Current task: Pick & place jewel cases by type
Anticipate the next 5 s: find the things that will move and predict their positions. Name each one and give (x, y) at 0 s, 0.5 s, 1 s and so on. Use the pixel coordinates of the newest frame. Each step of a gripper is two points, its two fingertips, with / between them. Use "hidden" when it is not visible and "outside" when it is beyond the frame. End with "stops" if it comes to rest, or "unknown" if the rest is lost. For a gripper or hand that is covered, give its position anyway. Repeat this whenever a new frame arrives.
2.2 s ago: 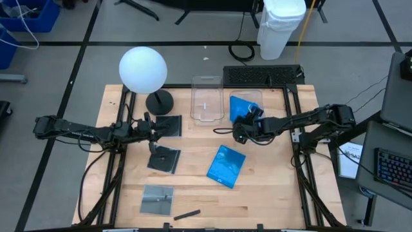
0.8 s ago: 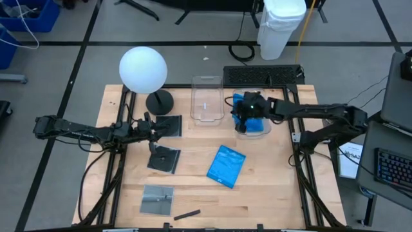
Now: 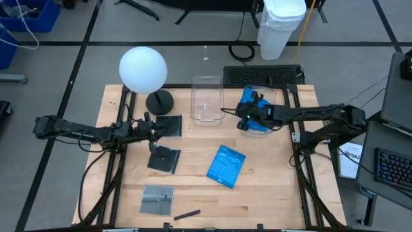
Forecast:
blue plastic disc case: (255, 110) (253, 109) (250, 109) (247, 109) (245, 108) (245, 105) (245, 108) (244, 108) (247, 109) (250, 111) (253, 112)
clear plastic container: (259, 111) (259, 111) (255, 110) (250, 109) (247, 106) (247, 102) (245, 105) (242, 107) (244, 107) (249, 107) (254, 106)
robot's right gripper: (241, 105)/(241, 105) (236, 114)/(237, 111) (244, 119)/(248, 108) (250, 117)/(255, 109) (239, 122)/(242, 114) (244, 113)/(248, 106) (243, 111)/(244, 110) (245, 109)/(245, 109) (246, 105)/(247, 104) (247, 102)/(248, 101) (243, 106)/(247, 102)

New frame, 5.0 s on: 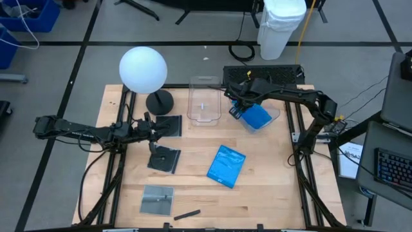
robot's left gripper: (170, 127)/(171, 131) (170, 127)/(171, 131) (170, 127)/(171, 131) (170, 127)/(171, 130) (170, 125)/(170, 129) (170, 125)/(170, 129) (170, 126)/(170, 129) (174, 137)/(174, 140) (200, 161)/(199, 165) (187, 168)/(187, 172) (185, 165)/(185, 169)
robot's right gripper: (243, 106)/(247, 102) (237, 109)/(241, 104) (233, 171)/(231, 164) (249, 182)/(245, 176) (248, 175)/(244, 169) (243, 166)/(241, 159) (245, 168)/(243, 161) (243, 163)/(242, 157) (242, 161)/(242, 154) (243, 171)/(241, 165) (242, 175)/(242, 169)

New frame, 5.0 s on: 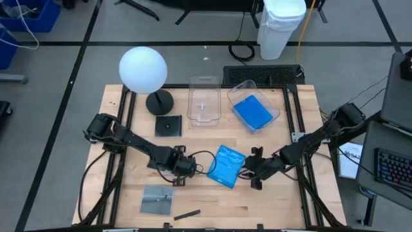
blue plastic disc case: (226, 166) (226, 166) (226, 167) (226, 167) (226, 168) (225, 168) (223, 166) (222, 167) (221, 168) (220, 168) (224, 177)
robot's left gripper: (185, 165)/(185, 169) (195, 159)/(195, 163) (208, 164)/(209, 167) (211, 171)/(211, 175) (205, 173)/(206, 177) (204, 170)/(204, 175) (205, 164)/(206, 172) (207, 164)/(208, 172) (207, 164)/(208, 172) (207, 163)/(208, 172) (210, 163)/(211, 171)
robot's right gripper: (242, 175)/(242, 169) (241, 174)/(242, 168) (238, 166)/(239, 160) (240, 163)/(242, 157) (241, 169)/(242, 163) (244, 176)/(243, 167) (238, 175)/(237, 164) (235, 177)/(233, 167) (235, 177)/(233, 167) (236, 179)/(233, 168) (225, 179)/(224, 167)

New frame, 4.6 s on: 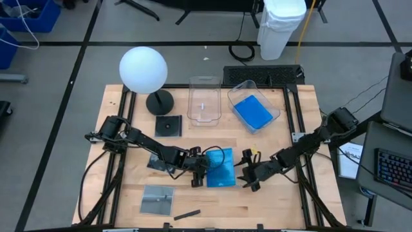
blue plastic disc case: (220, 168) (226, 179) (231, 191) (232, 195) (229, 194) (231, 191) (234, 189) (235, 189) (235, 182) (238, 183) (242, 188)
robot's left gripper: (207, 163)/(207, 172) (209, 163)/(210, 171) (208, 172)/(209, 181) (209, 178)/(210, 187) (211, 179)/(211, 188) (214, 179)/(214, 188) (216, 180)/(216, 188) (214, 180)/(213, 188) (206, 169)/(206, 179) (212, 171)/(211, 181) (227, 168)/(226, 178)
robot's right gripper: (234, 177)/(232, 167) (226, 178)/(224, 166) (238, 194)/(235, 182) (251, 199)/(248, 188) (246, 190)/(245, 180) (244, 183)/(243, 174) (239, 180)/(241, 170) (238, 183)/(238, 181) (242, 174)/(242, 174) (247, 163)/(247, 163) (254, 179)/(254, 179)

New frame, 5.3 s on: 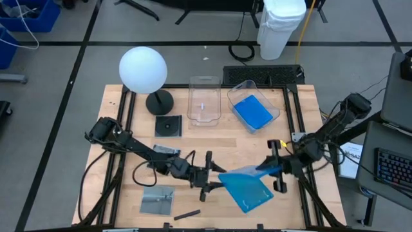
blue plastic disc case: (248, 186) (248, 180) (237, 176) (230, 172) (226, 171) (217, 174) (219, 164) stops
robot's left gripper: (231, 174)/(229, 185) (235, 159)/(234, 171) (235, 162)/(233, 174) (233, 167)/(231, 178) (226, 177)/(226, 178) (218, 171)/(218, 171) (219, 164)/(219, 164) stops
robot's right gripper: (257, 169)/(257, 169) (254, 162)/(254, 162) (245, 155)/(245, 155) (231, 158)/(231, 158) (245, 156)/(244, 152) (243, 169)/(242, 165) (229, 174)/(229, 163) (232, 167)/(232, 161) (232, 167)/(232, 166) (236, 175)/(235, 167) (234, 173)/(233, 165)

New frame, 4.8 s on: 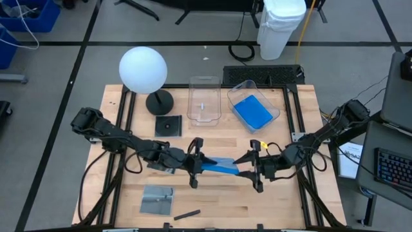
blue plastic disc case: (218, 166) (218, 166) (219, 165) (220, 165) (220, 166) (220, 167) (220, 167) (219, 168) (220, 167) (221, 164) (227, 136)
robot's left gripper: (219, 165)/(218, 165) (219, 164)/(219, 164) (219, 163)/(219, 164) (220, 164)/(220, 164) (221, 167)/(221, 167) (221, 167)/(220, 168) (220, 167)/(220, 167) (220, 167)/(220, 168) (221, 165)/(221, 166) (221, 165)/(221, 166) (210, 157)/(210, 161)
robot's right gripper: (234, 174)/(233, 164) (233, 172)/(233, 170) (231, 168)/(231, 162) (232, 166)/(231, 155) (230, 161)/(230, 158) (231, 164)/(230, 159) (231, 164)/(231, 162) (232, 168)/(232, 164) (233, 170)/(231, 162) (233, 166)/(232, 165) (240, 148)/(240, 147)

